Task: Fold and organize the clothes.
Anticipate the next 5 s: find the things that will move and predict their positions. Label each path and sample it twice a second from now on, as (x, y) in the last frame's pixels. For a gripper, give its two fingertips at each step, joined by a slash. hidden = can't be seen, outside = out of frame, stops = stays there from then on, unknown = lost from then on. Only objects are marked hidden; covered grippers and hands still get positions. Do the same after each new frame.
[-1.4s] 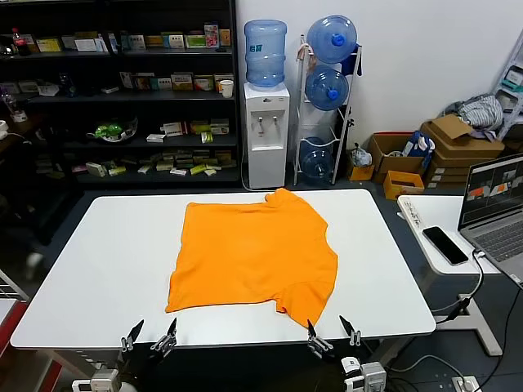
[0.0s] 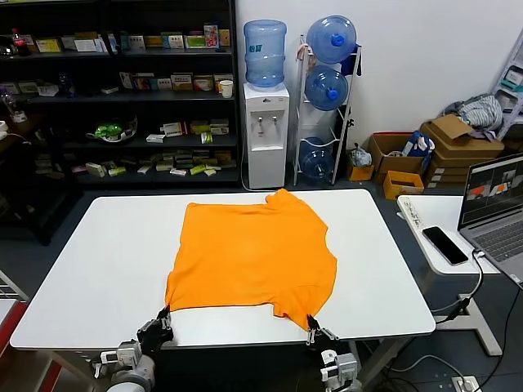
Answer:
orange T-shirt: (254, 257) (254, 257) (255, 256) (255, 256) (255, 256) (255, 256) (255, 256) (255, 264) (256, 281) stops
left gripper: (167, 307)/(170, 305) (167, 290)/(171, 289) (168, 274)/(171, 272) (164, 268)/(174, 266) (154, 278)/(181, 277) (159, 285)/(178, 284) (165, 291)/(175, 290) (161, 301)/(166, 300) (155, 318)/(161, 318) (152, 268)/(173, 267) (160, 243)/(184, 243)
right gripper: (307, 315)/(311, 314) (309, 295)/(313, 294) (312, 274)/(315, 274) (313, 264)/(323, 263) (313, 269)/(339, 265) (320, 280)/(337, 277) (326, 291)/(335, 290) (338, 304)/(342, 303) (346, 313)/(354, 311) (321, 252)/(343, 249) (294, 228)/(317, 224)

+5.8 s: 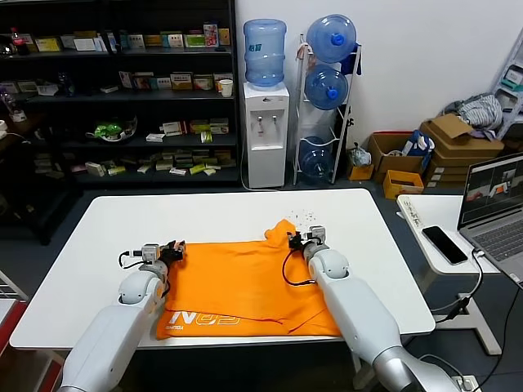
orange T-shirt: (256, 284) (255, 285) (254, 290) (255, 302) (256, 304) (257, 305) (253, 304) (218, 304) (159, 304) (167, 303) (173, 303)
left gripper: (175, 241)/(184, 242) (175, 243)/(178, 242) (174, 248)/(176, 247) (168, 273)/(174, 272) (160, 287)/(181, 287) (158, 299)/(184, 297) (163, 303)/(177, 299) (133, 299)/(138, 298) (78, 290)/(85, 289) (136, 286)/(144, 284) (177, 285)/(188, 282)
right gripper: (288, 233)/(297, 231) (294, 232)/(297, 232) (309, 242)/(312, 242) (324, 273)/(331, 272) (330, 285)/(352, 281) (336, 292)/(367, 286) (336, 292)/(367, 287) (331, 290)/(362, 286) (324, 287)/(355, 283) (323, 289)/(354, 285) (322, 291)/(353, 287)

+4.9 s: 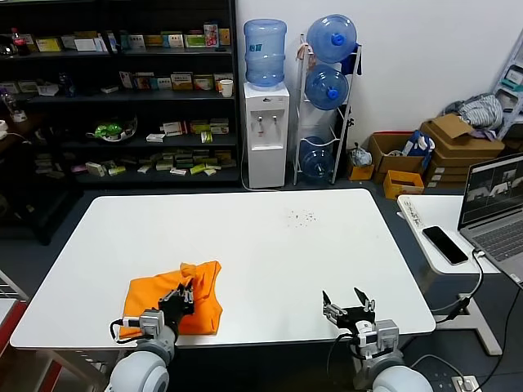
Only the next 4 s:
orange T-shirt: (173, 303) (173, 303) (173, 303) (174, 303) (175, 300) (171, 291) (177, 294) (182, 297) (186, 300)
left gripper: (181, 283)/(192, 280) (160, 291)/(172, 288) (139, 298)/(152, 296) (125, 302)/(137, 301) (135, 288)/(139, 287) (140, 266)/(144, 264) (173, 267)/(180, 266) (206, 268)/(215, 269) (233, 269)/(244, 270)
right gripper: (323, 291)/(354, 287) (320, 290)/(351, 287) (317, 289)/(348, 286) (314, 288)/(345, 286) (313, 286)/(344, 284) (312, 282)/(343, 280) (315, 278)/(347, 277) (319, 275)/(350, 274) (321, 272)/(353, 271)

